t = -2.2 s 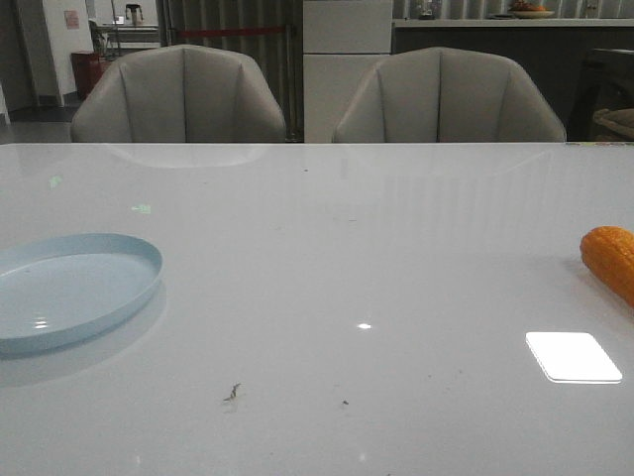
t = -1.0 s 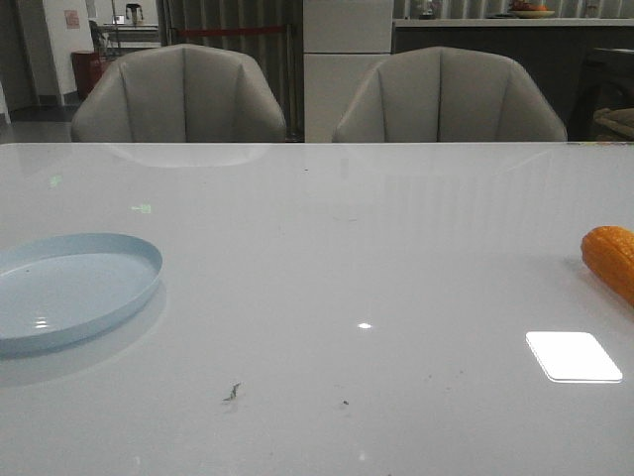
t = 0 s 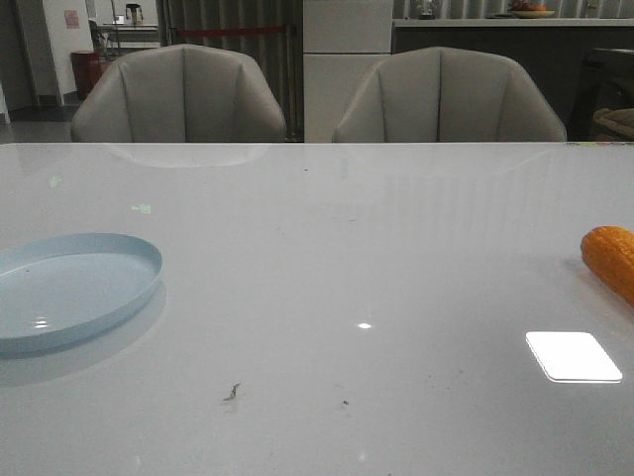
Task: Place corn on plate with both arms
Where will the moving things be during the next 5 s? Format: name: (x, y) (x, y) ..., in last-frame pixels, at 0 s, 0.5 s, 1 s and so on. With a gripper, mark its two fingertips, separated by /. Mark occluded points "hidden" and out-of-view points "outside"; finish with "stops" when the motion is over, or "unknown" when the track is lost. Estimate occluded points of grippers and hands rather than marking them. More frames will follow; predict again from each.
light blue plate: (65, 293) (65, 293) (65, 293) (65, 293) (65, 293) (66, 291) (90, 264) (180, 205) (258, 202) (299, 249) (340, 297)
robot's left gripper: outside outside outside outside outside outside outside (72, 193)/(83, 187) (230, 199)/(241, 193) (247, 290)/(284, 285) (204, 186)/(244, 187)

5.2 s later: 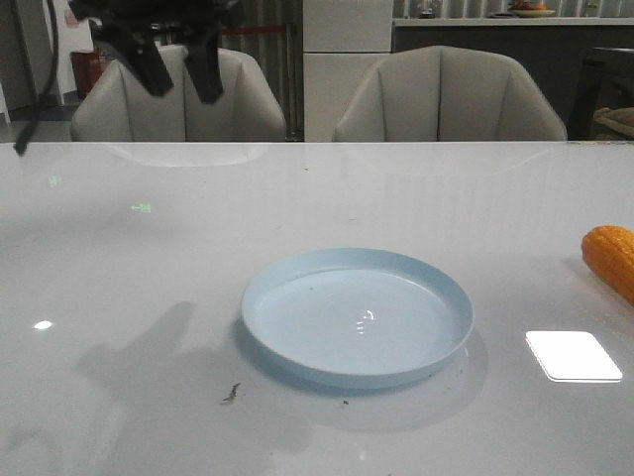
orange corn cob: (613, 263) (613, 263) (613, 263) (613, 263) (614, 256) (552, 215) (426, 238) (362, 297) (358, 302) stops
robot's left gripper: (171, 82)/(210, 88) outside outside outside outside outside outside outside outside outside outside
robot's right gripper: outside outside outside (623, 225)/outside (595, 272)/outside (550, 194)/(597, 192) (352, 235)/(396, 221) (306, 314)/(358, 288) (308, 189)/(368, 173) outside outside

